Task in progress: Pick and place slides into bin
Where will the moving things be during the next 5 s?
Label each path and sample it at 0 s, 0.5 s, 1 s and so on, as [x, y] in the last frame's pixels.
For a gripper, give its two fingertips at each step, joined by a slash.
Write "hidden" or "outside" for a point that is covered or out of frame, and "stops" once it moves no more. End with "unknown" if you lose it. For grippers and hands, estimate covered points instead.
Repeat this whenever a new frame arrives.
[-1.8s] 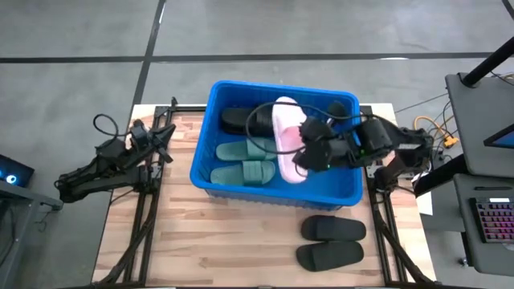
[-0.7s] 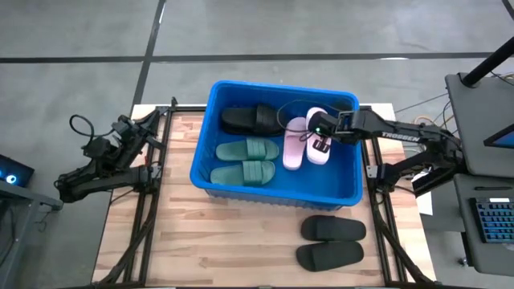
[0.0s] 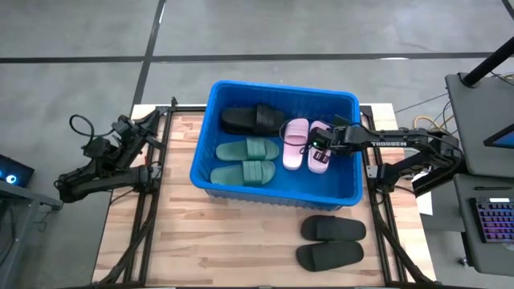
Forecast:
robot's right gripper: [324, 135]/[324, 135] [321, 133]/[321, 133] [321, 134]/[321, 132] [317, 135]/[319, 129] [310, 124]/[315, 117] [282, 92]/[285, 88] [322, 75]/[322, 75] [376, 30]/[376, 30] [378, 24]/[379, 23] [342, 61]/[345, 58] [331, 117]/[331, 117]

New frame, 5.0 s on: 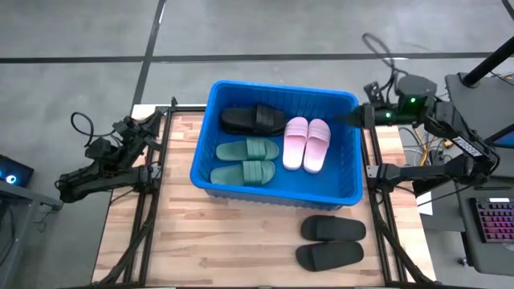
black slide: [333, 228] [333, 228] [333, 228] [333, 228] [333, 228] [333, 228] [333, 228] [332, 227] [329, 222] [324, 212] [318, 202]
robot's right gripper: [331, 117]/[331, 117] [335, 164]/[335, 164] [335, 209]/[337, 208] [334, 229]/[337, 228] [325, 237]/[330, 234] [334, 235]/[344, 232] [328, 245]/[336, 242] [324, 238]/[332, 236] [321, 235]/[327, 233] [318, 239]/[318, 239] [311, 239]/[311, 239]

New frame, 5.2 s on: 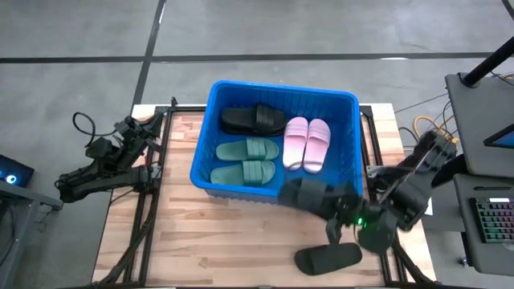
black slide: [316, 198] [317, 178] [318, 157] [316, 157] [312, 171] [310, 181] [311, 184] [306, 182] stops
robot's right gripper: [311, 212]/[311, 211] [317, 149]/[317, 149] [312, 148]/[312, 148] [303, 169]/[303, 169] [298, 179]/[298, 179] [301, 186]/[301, 186] [301, 189]/[301, 189] [299, 189]/[302, 188] [294, 188]/[300, 189] [298, 183]/[304, 183] [292, 150]/[296, 147]

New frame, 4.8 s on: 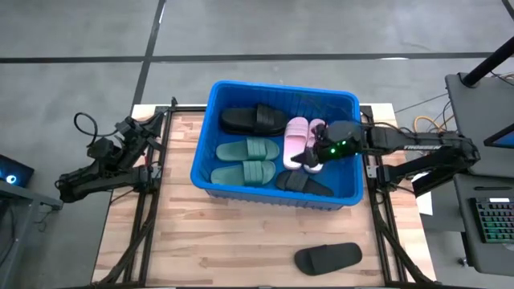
black slide: [328, 258] [328, 258] [328, 258] [328, 258] [328, 258] [328, 258] [328, 258] [327, 255] [323, 241] [316, 210] [323, 175]
robot's right gripper: [292, 160]/[297, 158] [307, 162]/[310, 158] [320, 205]/[324, 198] [325, 245]/[334, 240] [326, 258]/[337, 253] [326, 258]/[336, 254] [320, 263]/[329, 260] [324, 262]/[325, 262] [315, 248]/[316, 248] [314, 213]/[314, 213] [319, 169]/[319, 169]

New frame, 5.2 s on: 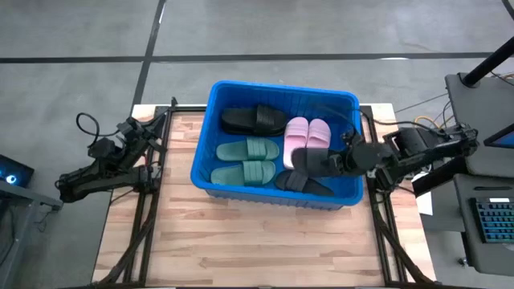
black slide: [328, 163] [316, 161] [315, 171] [314, 180] [312, 184] [312, 183] [312, 181] [310, 184] [313, 183] stops
robot's right gripper: [323, 164]/[323, 164] [307, 159]/[307, 159] [299, 172]/[299, 172] [306, 179]/[306, 179] [306, 185]/[306, 185] [305, 188]/[307, 189] [301, 188]/[307, 191] [303, 194]/[310, 196] [312, 190]/[320, 191] [304, 159]/[309, 155] [317, 129]/[319, 121]

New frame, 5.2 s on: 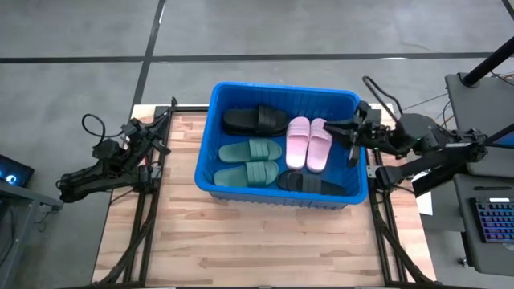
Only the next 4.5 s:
robot's left gripper: [168, 117]/[168, 117] [170, 117]/[170, 117] [170, 117]/[170, 117] [171, 118]/[171, 118] [171, 118]/[171, 118] [172, 118]/[172, 118] [183, 129]/[183, 129] [196, 135]/[196, 135] [194, 146]/[194, 146] [198, 160]/[198, 160]
robot's right gripper: [323, 126]/[324, 124] [338, 119]/[338, 119] [357, 132]/[357, 132] [355, 144]/[355, 144] [346, 152]/[346, 152] [339, 155]/[339, 155] [339, 152]/[339, 152] [338, 150]/[338, 150] stops

